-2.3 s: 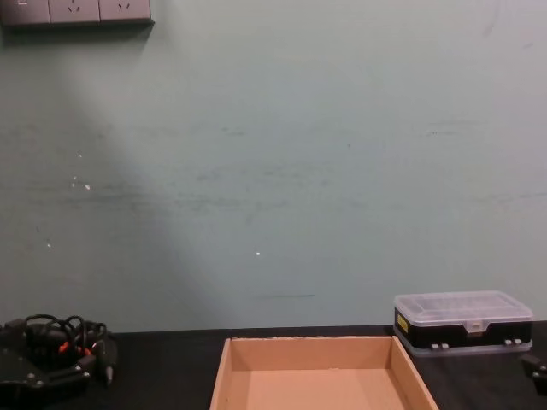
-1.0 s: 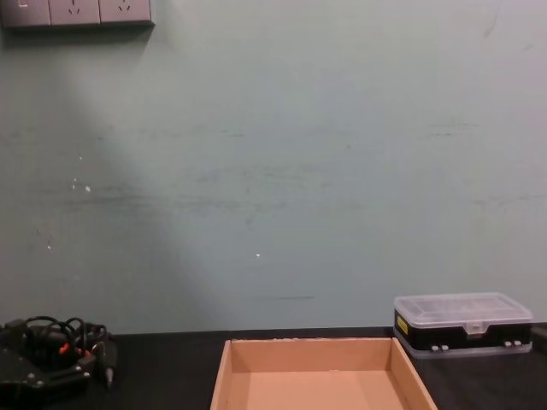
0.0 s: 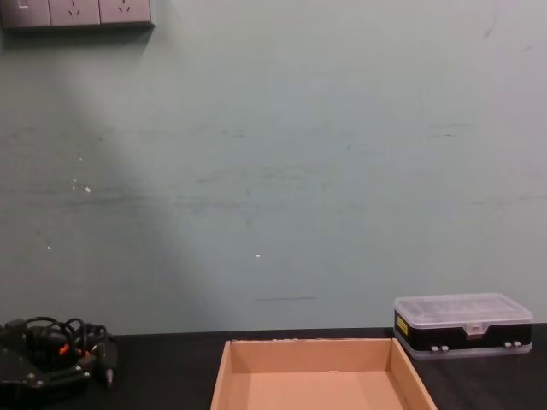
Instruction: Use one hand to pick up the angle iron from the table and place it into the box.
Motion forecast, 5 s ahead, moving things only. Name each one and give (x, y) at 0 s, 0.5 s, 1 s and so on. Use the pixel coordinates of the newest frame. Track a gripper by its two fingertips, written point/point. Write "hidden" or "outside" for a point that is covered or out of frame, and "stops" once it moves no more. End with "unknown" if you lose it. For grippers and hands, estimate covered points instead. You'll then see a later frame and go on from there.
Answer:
silver metal angle bracket: hidden hidden hidden hidden hidden hidden hidden hidden hidden (347, 305) (336, 333)
robot's right gripper: outside outside outside outside outside outside outside outside (409, 366)/(424, 356) (338, 310)/(353, 302) (319, 346)/(333, 338)

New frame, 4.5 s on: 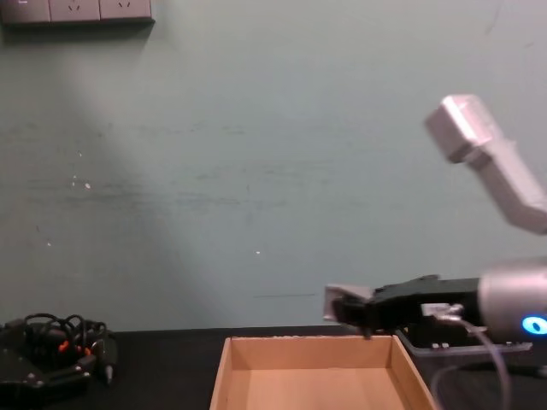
silver metal angle bracket: (347, 305) (336, 333) (326, 361) (316, 384) (313, 388) (309, 392) stops
robot's right gripper: (338, 310)/(353, 302) (319, 346)/(333, 338) (313, 377)/(327, 369) (312, 388)/(326, 379) (303, 391)/(331, 373) (293, 397)/(342, 367) (287, 370)/(338, 342) (316, 320)/(369, 299) outside/(444, 408) outside outside

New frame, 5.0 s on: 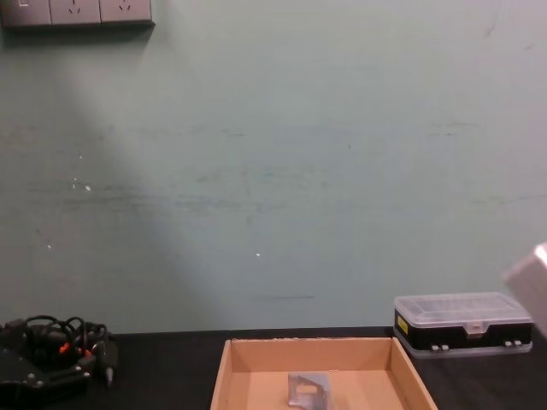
silver metal angle bracket: hidden hidden hidden hidden hidden hidden (358, 329) (373, 326) (369, 348) (362, 365) (361, 379)
robot's right gripper: outside outside outside outside outside outside (345, 312)/(374, 305) (366, 319)/(392, 310) (356, 353)/(382, 343) (351, 371)/(376, 360) (348, 375)/(377, 362)

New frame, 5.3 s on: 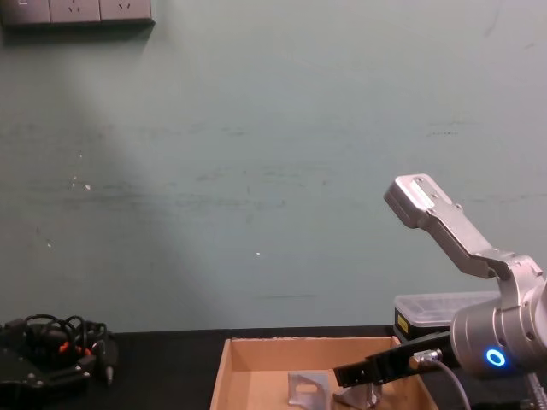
robot's right gripper: (341, 377)/(384, 359) (337, 379)/(390, 357) (323, 309)/(378, 294) (313, 372)/(371, 354) outside outside outside outside outside outside outside

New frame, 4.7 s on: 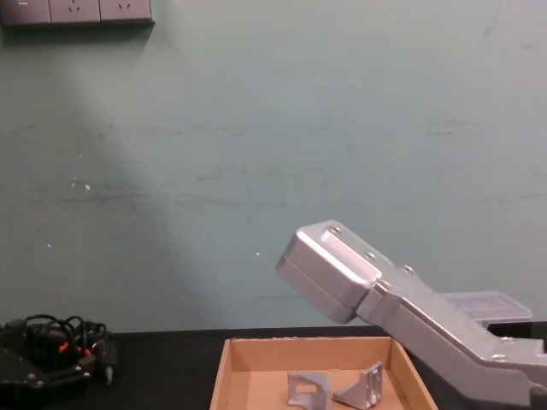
silver metal angle bracket: hidden hidden hidden (316, 348) (340, 387) (345, 399) hidden hidden hidden hidden hidden
robot's right gripper: outside outside outside (309, 331)/(314, 328) (332, 371)/(337, 368) (335, 383)/(339, 381) (322, 388)/(345, 376) (306, 394)/(358, 366) (313, 323)/(378, 298) (364, 335)/(434, 313) (365, 344)/(437, 321)

